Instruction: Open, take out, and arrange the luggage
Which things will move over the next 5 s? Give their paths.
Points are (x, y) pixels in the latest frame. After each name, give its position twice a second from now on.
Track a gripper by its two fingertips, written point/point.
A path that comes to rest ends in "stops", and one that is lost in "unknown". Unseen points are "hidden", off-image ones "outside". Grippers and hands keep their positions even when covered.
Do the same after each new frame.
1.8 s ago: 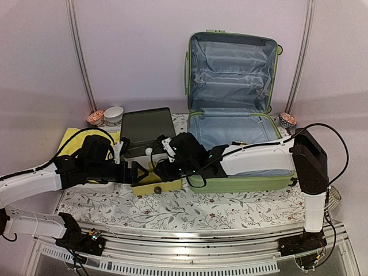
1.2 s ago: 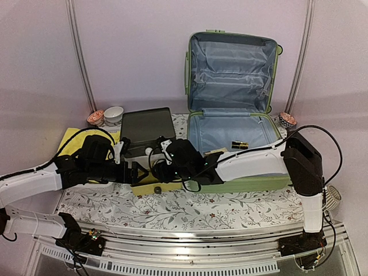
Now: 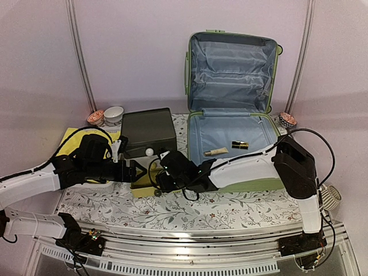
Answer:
robot's left gripper: (130, 171)/(146, 171) (130, 171)/(146, 171) (130, 172)/(147, 172) (132, 172)/(148, 172) (122, 149)/(140, 137) (100, 126)/(111, 98) (92, 122)/(99, 93) (88, 134)/(98, 110) (99, 135)/(112, 123) (114, 141)/(130, 134) (114, 141)/(130, 136)
robot's right gripper: (158, 181)/(172, 174) (154, 184)/(173, 176) (161, 179)/(175, 172) (158, 170)/(171, 163) (169, 142)/(183, 138) (192, 118)/(207, 117) (195, 117)/(211, 116) (207, 114)/(224, 113) (231, 130)/(246, 130) (219, 148)/(233, 142) (212, 139)/(222, 124)

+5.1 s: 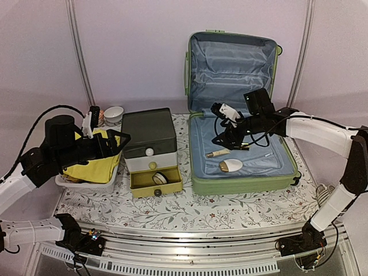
robot's left gripper: (114, 141)/(130, 137) (113, 144)/(129, 142) (118, 145)/(134, 145) stops
robot's right gripper: (213, 142)/(221, 125) (218, 149)/(223, 134) (221, 152)/(225, 140) (218, 153)/(220, 142) (211, 158)/(211, 150) (208, 155)/(208, 152) (207, 137)/(207, 132) (209, 151)/(209, 143) (209, 155)/(209, 147) (209, 160)/(208, 152) (208, 157)/(208, 152)

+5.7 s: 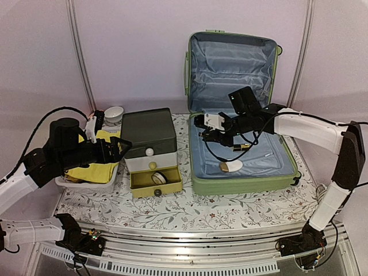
robot's left gripper: (114, 146)/(131, 145) (114, 146)/(131, 145) (116, 149)/(133, 148) (114, 153)/(130, 151) (114, 153)/(130, 151) (113, 154)/(129, 153) (113, 154)/(129, 153) (114, 155)/(130, 154) stops
robot's right gripper: (203, 140)/(203, 135) (202, 138)/(202, 132) (165, 165)/(164, 159) (136, 178)/(135, 172) (132, 184)/(132, 179) (133, 184)/(133, 179) (135, 181)/(135, 176) (140, 176)/(140, 172) (146, 173)/(146, 168) (150, 183)/(150, 173) (152, 183)/(152, 169)

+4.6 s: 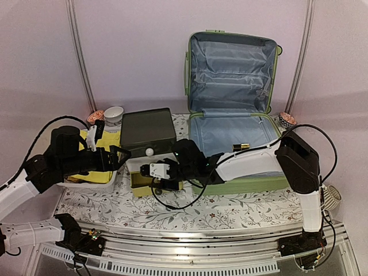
robot's left gripper: (114, 155)/(131, 154) (121, 163)/(135, 162) (132, 178)/(141, 176) (133, 180)/(149, 177) (130, 179)/(150, 173) (134, 179)/(154, 175) (145, 180)/(166, 176) (148, 176)/(168, 170) (143, 180)/(160, 177) (151, 179)/(153, 180) (148, 175)/(148, 175)
robot's right gripper: (151, 186)/(151, 172) (153, 178)/(154, 163) (166, 177)/(170, 164) (166, 168)/(179, 163) (183, 153)/(203, 150) (188, 152)/(209, 148) (193, 152)/(214, 147) (196, 154)/(217, 148) stops

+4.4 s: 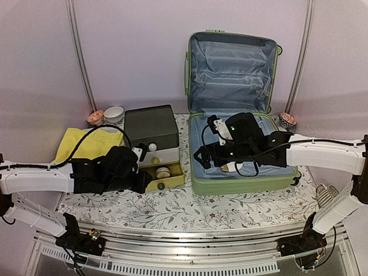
robot's left gripper: (148, 178)/(152, 179) (149, 175)/(149, 175) (143, 179)/(143, 179) (145, 163)/(152, 181) (144, 172)/(148, 188) (145, 171)/(145, 171) (149, 180)/(149, 180) (150, 172)/(151, 183) (144, 165)/(147, 179) (128, 140)/(143, 160) (121, 143)/(142, 152)

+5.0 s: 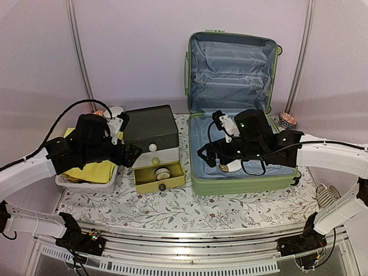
robot's left gripper: (121, 143)/(142, 152) (124, 153)/(143, 154) (139, 164)/(149, 158) (146, 171)/(153, 163) (149, 169)/(154, 160) (152, 168)/(155, 161) (153, 169)/(154, 160) (154, 168)/(154, 158) (153, 167)/(153, 158) stops

